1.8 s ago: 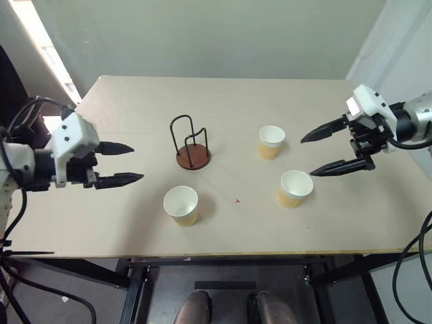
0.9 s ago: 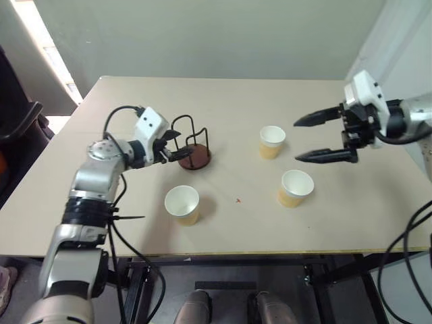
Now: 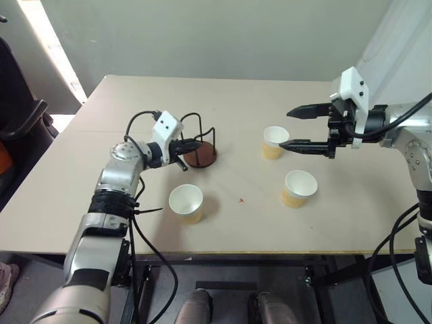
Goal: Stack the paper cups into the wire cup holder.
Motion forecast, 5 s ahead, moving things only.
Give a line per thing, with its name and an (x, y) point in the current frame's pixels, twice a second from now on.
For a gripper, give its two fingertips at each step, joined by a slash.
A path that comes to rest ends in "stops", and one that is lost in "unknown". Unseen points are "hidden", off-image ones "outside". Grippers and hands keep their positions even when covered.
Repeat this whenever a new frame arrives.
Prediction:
wire cup holder with wooden base: (198, 142) (234, 165) (245, 189) (246, 194) stops
yellow and white paper cup: (298, 189) (298, 189) (298, 189) (298, 189) (298, 189) (297, 190) (262, 162) (254, 162) (244, 186) (242, 191) (242, 191)
left gripper: (201, 142)/(203, 144) (233, 165)/(233, 169) (245, 189)/(246, 193) (245, 185)/(248, 205) (219, 170)/(223, 195) (202, 164)/(206, 192) (190, 161)/(197, 187) (186, 165)/(194, 190) (179, 143)/(190, 166) (196, 137)/(209, 156) (197, 142)/(209, 160)
right gripper: (286, 115)/(278, 144) (290, 158)/(294, 191) (289, 168)/(295, 201) (300, 171)/(303, 202) (297, 183)/(299, 210) (296, 192)/(293, 204) (267, 165)/(261, 177) (259, 167)/(255, 178) (255, 150)/(261, 168) (269, 136)/(268, 151) (270, 143)/(268, 151)

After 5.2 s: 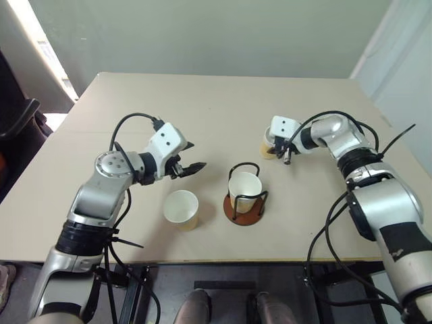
yellow and white paper cup: (272, 142) (252, 151) (250, 160) (247, 172) (242, 185) stops
yellow and white paper cup: (183, 207) (183, 207) (183, 207) (183, 207) (183, 207) (183, 207) (175, 208) (191, 148) (239, 171) (242, 179) (242, 183)
left gripper: (194, 145)/(207, 163) (196, 153)/(207, 172) (196, 151)/(207, 171) (190, 162)/(197, 184) (184, 176)/(186, 199) (182, 186)/(183, 205) (179, 189)/(182, 195) (193, 125)/(198, 131) (248, 148)/(250, 156) (252, 157)/(253, 164) (230, 159)/(229, 175)
right gripper: (269, 148)/(267, 152) (266, 148)/(256, 167) (260, 159)/(250, 176) (239, 155)/(235, 180) (213, 148)/(214, 183) (215, 148)/(215, 183) (222, 153)/(223, 188) (277, 155)/(286, 192) (284, 138)/(288, 177) (285, 140)/(287, 179) (286, 143)/(287, 179)

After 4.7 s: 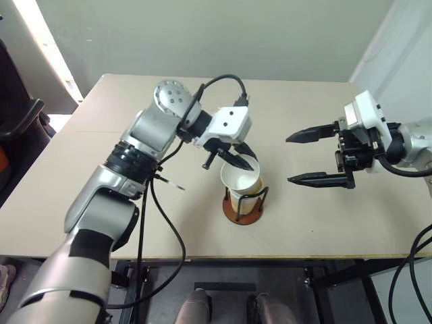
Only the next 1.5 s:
left gripper: (258, 161)/(254, 170) (211, 158)/(212, 178) (149, 165)/(157, 189) (121, 174)/(134, 194)
right gripper: (286, 140)/(287, 180) (286, 145)/(288, 178) (296, 144)/(297, 173) (301, 141)/(300, 167)

